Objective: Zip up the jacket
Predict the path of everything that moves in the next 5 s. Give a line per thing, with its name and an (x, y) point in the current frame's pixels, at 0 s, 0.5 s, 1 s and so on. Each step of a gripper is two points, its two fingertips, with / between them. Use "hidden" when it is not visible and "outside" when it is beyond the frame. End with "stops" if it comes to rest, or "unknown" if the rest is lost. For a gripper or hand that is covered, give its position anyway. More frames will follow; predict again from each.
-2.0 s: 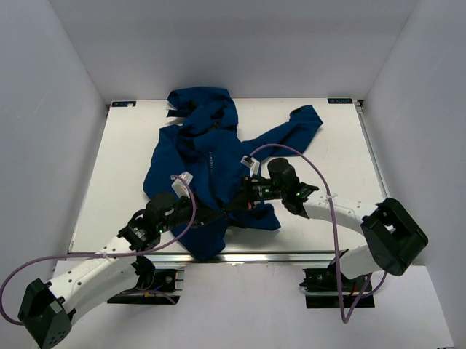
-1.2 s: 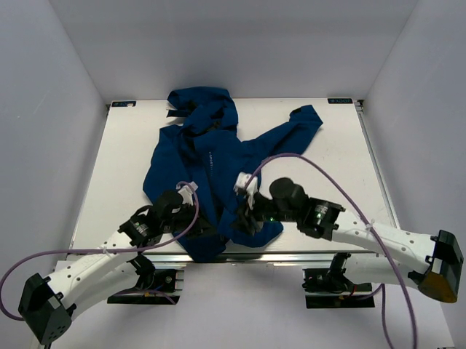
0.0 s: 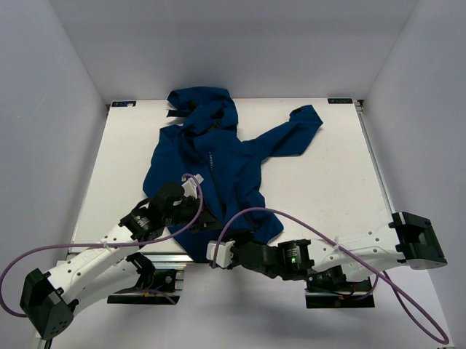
robot's right gripper: (224, 243)/(226, 231) (226, 237)/(228, 227) (227, 231)/(228, 231) (227, 238)/(228, 230) (226, 241)/(228, 231) (226, 230)/(228, 226) (230, 228)/(230, 228) (231, 227)/(231, 227) (229, 229)/(229, 228) (229, 228)/(229, 228) (227, 212)/(227, 212)

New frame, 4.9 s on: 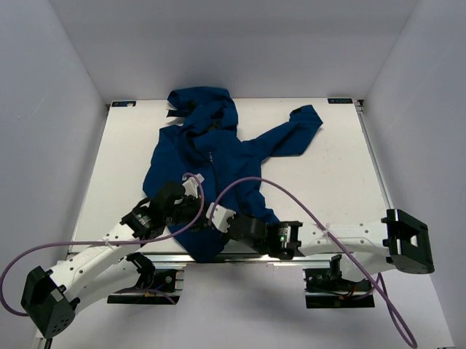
robot's left gripper: (223, 227)/(223, 227) (219, 218)/(219, 218) (218, 228)/(218, 228) (216, 221)/(216, 221) (212, 226)/(212, 226) (210, 220)/(210, 220) (219, 213)/(219, 213) (217, 221)/(217, 221) (204, 223)/(204, 223) (206, 232)/(206, 232) (206, 221)/(206, 221)
robot's right gripper: (228, 217)/(228, 217) (223, 204)/(223, 204) (228, 214)/(228, 214) (223, 201)/(223, 201) (221, 205)/(221, 205) (216, 194)/(216, 194) (230, 190)/(230, 190) (230, 198)/(230, 198) (207, 191)/(207, 191) (220, 166)/(220, 166) (214, 159)/(214, 159)

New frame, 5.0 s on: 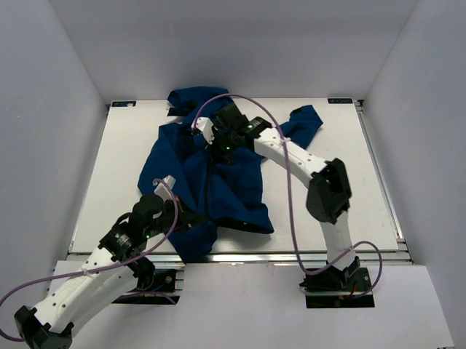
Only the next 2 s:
dark blue jacket: (216, 167) (229, 176) (231, 179) stops
robot's left gripper: (207, 221)/(207, 221) (204, 260)/(204, 260) (205, 263)/(205, 263) (195, 258)/(214, 253) (153, 169)/(174, 155)
robot's right gripper: (216, 159)/(216, 159) (253, 93)/(253, 93) (238, 95)/(238, 95) (254, 91)/(273, 81) (309, 146)/(329, 151)

